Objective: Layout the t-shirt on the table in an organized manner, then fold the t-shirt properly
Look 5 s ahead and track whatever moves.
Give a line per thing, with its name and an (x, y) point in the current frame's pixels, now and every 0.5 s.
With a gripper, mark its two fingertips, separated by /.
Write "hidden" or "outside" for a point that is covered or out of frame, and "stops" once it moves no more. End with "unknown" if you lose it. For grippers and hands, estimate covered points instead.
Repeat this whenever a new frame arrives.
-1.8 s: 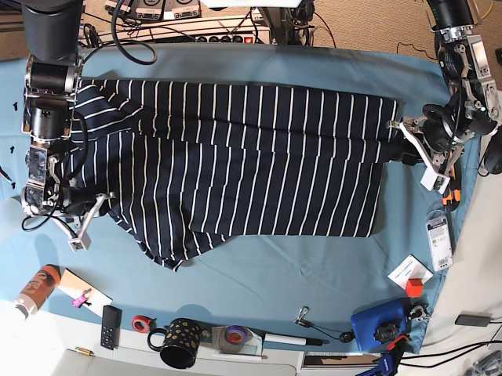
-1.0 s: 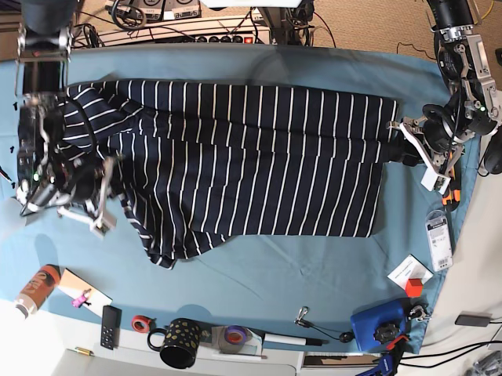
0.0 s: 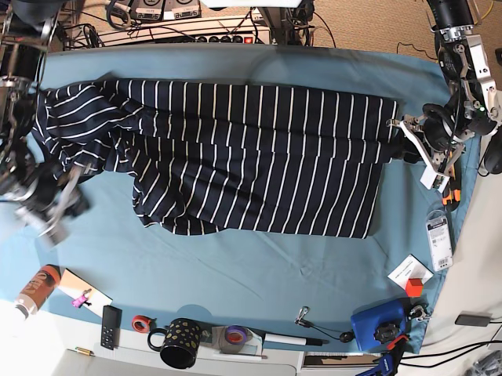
robot's left gripper: (407, 163)/(393, 159) (407, 163)/(393, 159) (407, 163)/(393, 159) (407, 163)/(393, 159) (407, 163)/(393, 159) (407, 163)/(393, 159) (407, 164)/(393, 161) (397, 165)/(383, 161) stops
robot's right gripper: (94, 193)/(84, 200) (132, 198)/(122, 199) (149, 193)/(149, 193) (129, 265)/(129, 265) (136, 227)/(135, 227) (162, 170)/(152, 178) (125, 238)/(114, 242) (159, 224)/(148, 227) (146, 236)/(145, 236) (101, 260)/(100, 260) (124, 239)/(111, 239)

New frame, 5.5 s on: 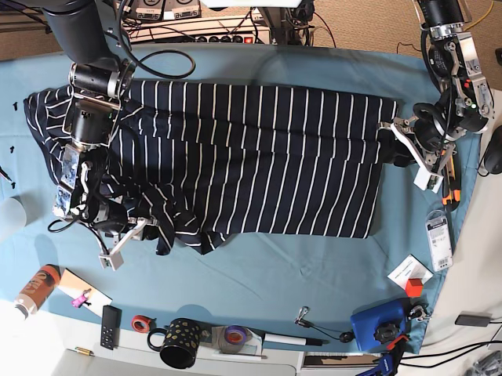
robot's right gripper: (160, 226)/(148, 226) (156, 243)/(144, 243) (170, 231)/(158, 231) (174, 216)/(170, 216) (146, 238)/(145, 238) (86, 263)/(85, 263) (92, 231)/(91, 231) (119, 187)/(119, 188) (131, 163)/(129, 164) (79, 257)/(66, 268) (112, 221)/(104, 234)

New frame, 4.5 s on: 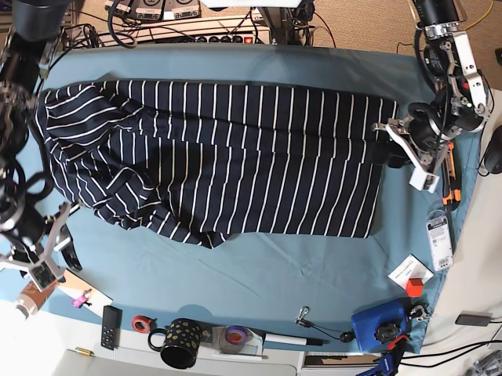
robot's left gripper: (392, 168)/(379, 165) (392, 168)/(378, 165) (392, 168)/(378, 165) (392, 168)/(378, 165) (393, 168)/(379, 165) (416, 185)/(401, 182) (491, 197)/(477, 196) (491, 198)/(477, 197) (490, 198)/(476, 197) (488, 201)/(474, 200) (486, 200)/(472, 199)
robot's right gripper: (79, 257)/(66, 268) (112, 221)/(104, 234) (146, 241)/(139, 254) (122, 212)/(114, 224) (111, 218)/(101, 226) (124, 191)/(113, 198) (116, 163)/(103, 169) (137, 172)/(125, 180) (133, 181)/(119, 187) (128, 178)/(127, 179) (82, 232)/(82, 232)

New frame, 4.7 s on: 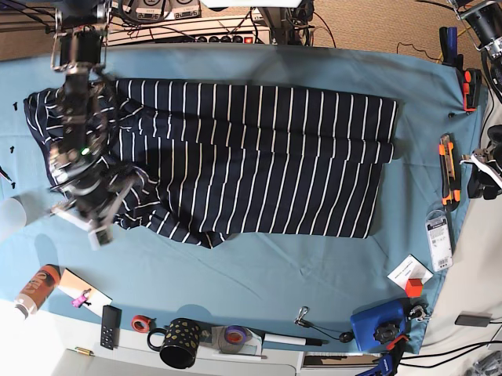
robot's left gripper: (488, 201)/(474, 200) (478, 197)/(465, 197) (477, 199)/(463, 198) (477, 200)/(463, 199) (477, 200)/(463, 199) (477, 201)/(463, 200) (477, 201)/(463, 200) (477, 201)/(463, 201) (399, 204)/(384, 197) (379, 250)/(364, 245) (375, 231)/(362, 227)
robot's right gripper: (113, 208)/(112, 208) (107, 212)/(98, 215) (146, 169)/(133, 176) (155, 164)/(141, 172) (154, 161)/(141, 168) (154, 173)/(140, 180) (135, 196)/(134, 197) (74, 253)/(73, 254) (56, 234)/(55, 234) (59, 236)/(58, 236) (64, 255)/(63, 255)

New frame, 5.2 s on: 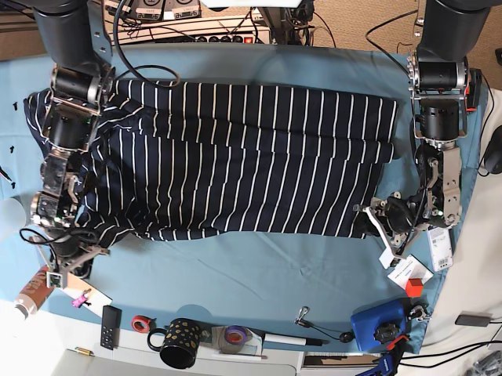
navy white-striped t-shirt: (206, 161) (206, 163) (207, 169) (207, 172) (205, 172) (204, 171) (204, 153) (209, 146) stops
robot's left gripper: (371, 234)/(358, 231) (356, 236)/(345, 233) (366, 247)/(365, 247) (371, 245)/(370, 245) (366, 240)/(365, 240) (393, 226)/(393, 226) (388, 187)/(387, 187) (385, 163)/(385, 162) (384, 149)/(383, 149) (384, 144)/(383, 144) (388, 151)/(379, 147)
robot's right gripper: (80, 264)/(79, 264) (79, 294)/(78, 294) (74, 304)/(73, 304) (78, 313)/(77, 313) (52, 313)/(51, 313) (35, 281)/(34, 281) (22, 204)/(21, 204) (50, 133)/(49, 133) (55, 118)/(55, 118) (48, 111)/(48, 111) (48, 112)/(47, 112)

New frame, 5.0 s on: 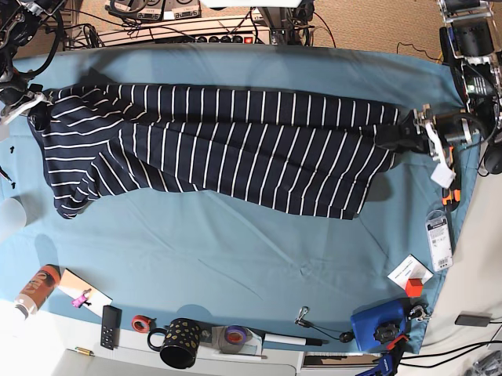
robot's left gripper: (388, 151)/(379, 147) (385, 195)/(372, 190) (370, 191)/(355, 185) (364, 197)/(349, 192) (355, 188)/(349, 186) (356, 224)/(355, 224) (361, 225)/(360, 225) (371, 176)/(370, 176) (374, 147)/(373, 147) (386, 137)/(385, 136) (390, 129)/(380, 120)
robot's right gripper: (48, 112)/(47, 112) (48, 113)/(47, 112) (48, 112)/(47, 112) (48, 113)/(47, 112) (48, 113)/(47, 112) (48, 113)/(47, 112) (48, 113)/(47, 112) (47, 116)/(46, 116) (40, 117)/(39, 117) (39, 115)/(38, 115) (45, 106)/(37, 104)

